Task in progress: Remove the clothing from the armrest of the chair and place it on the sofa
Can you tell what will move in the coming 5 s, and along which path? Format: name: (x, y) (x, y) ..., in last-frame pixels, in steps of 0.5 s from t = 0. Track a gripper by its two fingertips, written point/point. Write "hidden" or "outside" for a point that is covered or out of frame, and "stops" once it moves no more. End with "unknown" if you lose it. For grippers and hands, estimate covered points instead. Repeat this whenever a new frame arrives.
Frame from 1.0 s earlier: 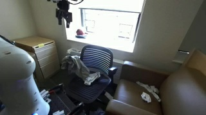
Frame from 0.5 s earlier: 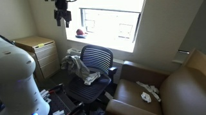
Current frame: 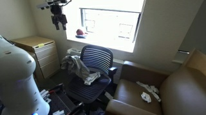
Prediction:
grey garment: (76, 67) (76, 67) (76, 67) (76, 67) (76, 67) (76, 67) (76, 67) (77, 65) (79, 59) (83, 53) (88, 50)
gripper: (65, 30)/(59, 30) (64, 45)/(58, 42) (65, 47)/(59, 45) (68, 61)/(63, 58) (71, 60)/(66, 57) (71, 60)/(67, 58) (69, 60)/(67, 60) (69, 59)/(68, 59) (76, 44)/(76, 44) (84, 27)/(83, 27) (89, 26)/(89, 26)

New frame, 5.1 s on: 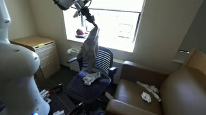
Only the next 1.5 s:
grey garment: (90, 50) (116, 45) (123, 42) (168, 84)
gripper: (96, 26)/(96, 26) (120, 18)/(120, 18) (134, 16)/(134, 16) (172, 11)/(171, 12)

